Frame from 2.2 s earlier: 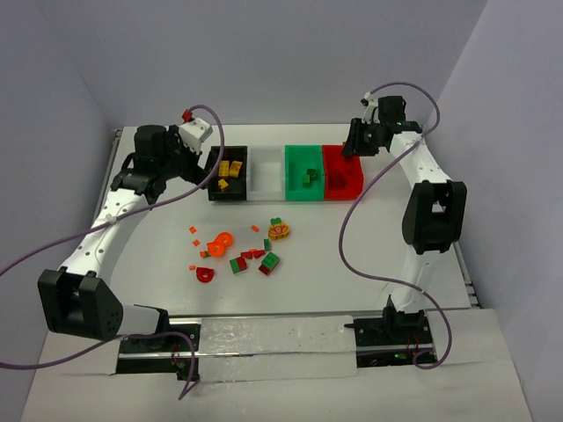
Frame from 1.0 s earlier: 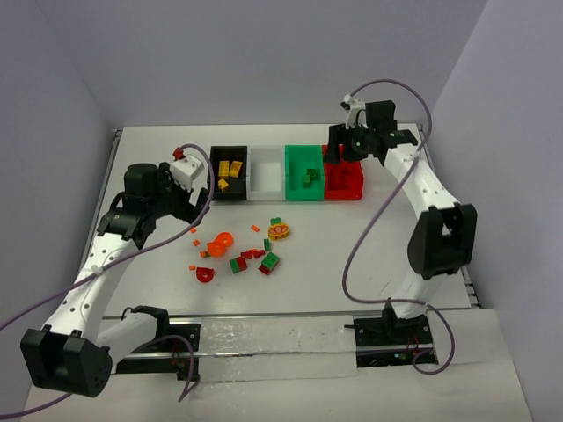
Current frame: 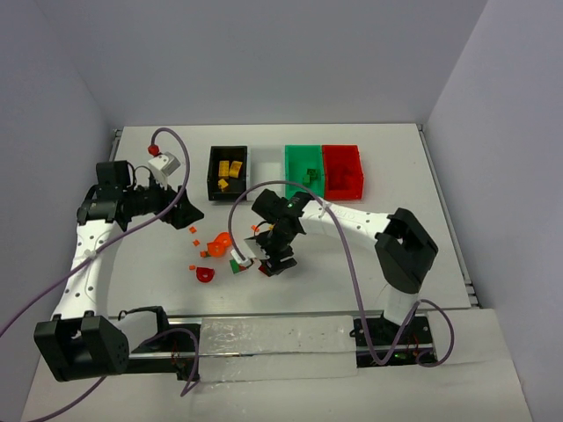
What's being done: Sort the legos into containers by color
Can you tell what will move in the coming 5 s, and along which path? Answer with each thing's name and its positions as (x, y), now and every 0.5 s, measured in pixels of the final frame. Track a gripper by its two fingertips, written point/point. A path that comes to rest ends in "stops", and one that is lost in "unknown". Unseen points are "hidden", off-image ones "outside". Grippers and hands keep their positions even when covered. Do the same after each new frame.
large green brick: hidden hidden hidden hidden hidden hidden (273, 227) (272, 212) (271, 212) (283, 201) (304, 183)
long red brick: (267, 266) (267, 266) (267, 266) hidden hidden (268, 266) (269, 231) (267, 218) stops
robot's left gripper: (186, 200)/(203, 214) (186, 203)/(203, 216) (186, 204)/(203, 217) (187, 204)/(204, 218) (187, 206)/(204, 219) (187, 207)/(204, 219) (197, 202)/(209, 217) (242, 205)/(246, 224) (260, 213)/(261, 229) (264, 211)/(264, 222) (263, 217)/(263, 224)
robot's right gripper: (276, 274)/(263, 256) (276, 269)/(264, 253) (273, 266)/(262, 252) (273, 268)/(262, 253) (274, 269)/(263, 255) (273, 268)/(267, 260) (279, 225)/(279, 215) (270, 221)/(270, 213) (268, 220)/(268, 213) (268, 221)/(268, 214) (284, 202)/(284, 196)

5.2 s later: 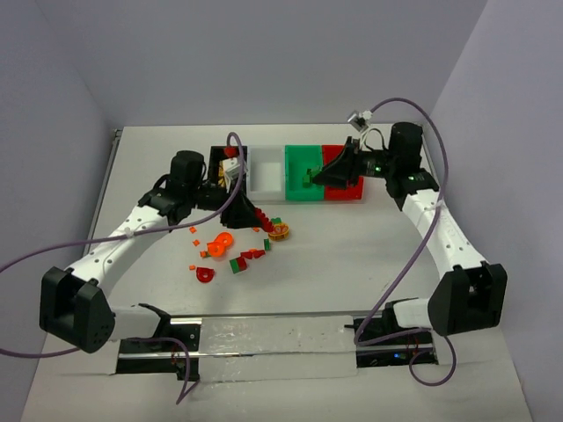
large green brick: (314, 175) (372, 170) (385, 175) (381, 174) (353, 165) hidden hidden (300, 172) stops
long red brick: (263, 220) (304, 178) hidden hidden (337, 171) (337, 171) (337, 171) (337, 171) (337, 171) (337, 171) hidden
small red brick: (241, 263) (241, 263) (241, 263) (241, 263) (241, 263) (241, 263) (241, 263) (241, 263) (241, 263) (241, 263) (247, 244)
robot's left gripper: (262, 216)/(264, 223) (329, 156)/(336, 162) (330, 158)/(338, 163) (328, 150)/(343, 160) (262, 86)/(287, 95) (180, 172)/(202, 177) (184, 211)/(201, 222) (220, 248)/(229, 267) (229, 253)/(237, 272) (233, 260)/(238, 271) (234, 250)/(238, 259)
robot's right gripper: (313, 178)/(315, 174) (376, 168)/(383, 167) (379, 175)/(387, 174) (377, 174)/(386, 173) (348, 169)/(357, 166) (302, 160)/(311, 157) (295, 156)/(304, 153) (291, 161)/(308, 155) (295, 150)/(314, 142) (300, 157)/(319, 150) (296, 184)/(311, 178)

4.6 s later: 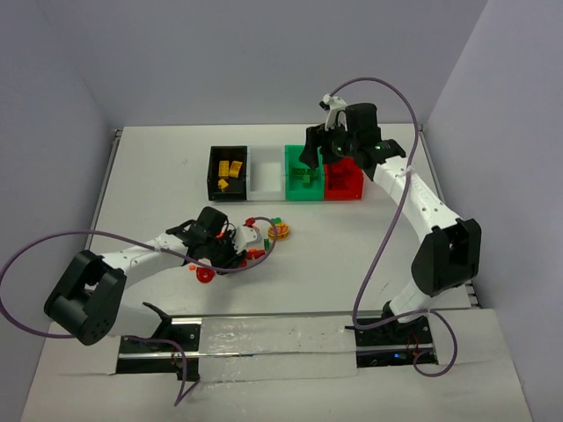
small red brick: (241, 263) (249, 240) (255, 229) (259, 227) hidden hidden hidden hidden (345, 174) (345, 174) hidden
robot's left gripper: (234, 261)/(237, 270) (236, 241)/(240, 251) (247, 226)/(251, 236) (251, 225)/(255, 235) (250, 224)/(254, 235) (240, 245)/(244, 256) (262, 219)/(267, 228) (271, 201)/(277, 209) (293, 169)/(300, 175) (298, 157)/(307, 163) (286, 137)/(303, 148)
robot's right gripper: (300, 158)/(319, 151) (292, 196)/(306, 191) (267, 224)/(274, 220) (254, 231)/(260, 230) (257, 230)/(259, 230) (302, 196)/(305, 196) (343, 158)/(352, 156) (344, 160)/(355, 159) (335, 157)/(358, 154) (344, 155)/(371, 150) (340, 174)/(366, 167)

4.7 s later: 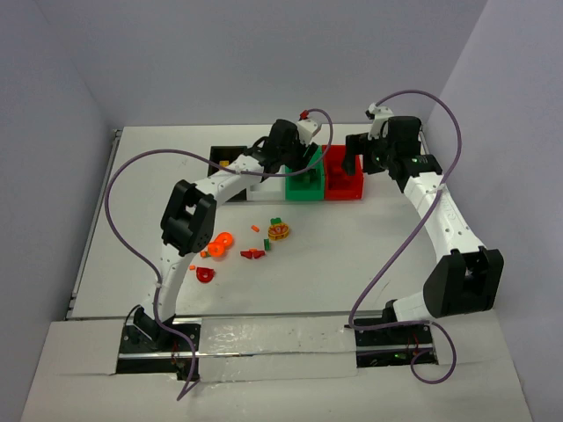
yellow patterned oval brick: (279, 231) (279, 231) (279, 231) (279, 232) (281, 233) (283, 234) (283, 235) (279, 180) (271, 165) (268, 168) (266, 168)
robot's left gripper: (294, 151)/(308, 162) (263, 126)/(281, 137) (216, 179)/(234, 188) (211, 181)/(230, 190) (211, 181)/(230, 190) (210, 181)/(229, 189) (209, 183)/(228, 191) (218, 186)/(238, 198) (234, 166)/(254, 173) (250, 165)/(267, 169) (262, 168)/(268, 169)
robot's right gripper: (342, 164)/(369, 159) (327, 181)/(350, 169) (273, 218)/(289, 206) (264, 225)/(282, 215) (269, 226)/(281, 220) (272, 230)/(284, 224) (273, 230)/(282, 226) (268, 170)/(277, 168) (265, 151)/(275, 153) (260, 154)/(270, 156) (260, 153)/(271, 155)

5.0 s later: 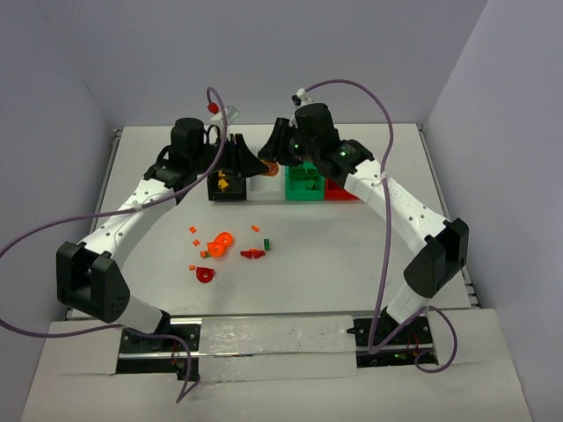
yellow patterned oval brick: (267, 168) (245, 170) (234, 174) (232, 177) (232, 180) stops
robot's left gripper: (262, 168)/(268, 168) (243, 200)/(251, 202) (223, 172)/(232, 174) (221, 168)/(236, 172) (207, 135)/(233, 141) (202, 160)/(228, 170) (199, 209)/(219, 227) (194, 250)/(201, 274) (200, 258)/(202, 276) (205, 261)/(206, 276) (208, 266)/(208, 274)
robot's right gripper: (260, 153)/(270, 155) (288, 133)/(298, 136) (306, 151)/(316, 151) (311, 152)/(322, 152) (309, 159)/(319, 157) (303, 161)/(312, 159) (296, 162)/(315, 157) (292, 163)/(312, 157) (288, 155)/(314, 147) (302, 154)/(328, 147) (305, 155)/(330, 149)

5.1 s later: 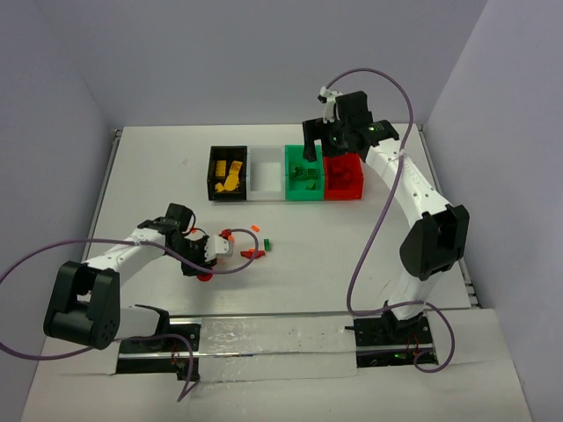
red rounded arch brick: (204, 273) (240, 240) (285, 202) (333, 164) hidden (343, 167) hidden (343, 167) stops
robot's left gripper: (208, 267)/(208, 274) (221, 254)/(221, 258) (302, 181)/(304, 185) (338, 156)/(341, 158) (339, 150)/(348, 158) (333, 140)/(346, 152) (209, 117)/(227, 122) (176, 172)/(199, 176) (178, 177)/(201, 182) stops
robot's right gripper: (305, 156)/(330, 150) (310, 156)/(336, 150) (364, 150)/(392, 153) (392, 169)/(420, 174) (391, 171)/(419, 176) (388, 174)/(413, 177) (310, 207)/(328, 199) (266, 242)/(284, 232) (261, 242)/(277, 235) (263, 244)/(273, 239) (264, 242)/(274, 238)

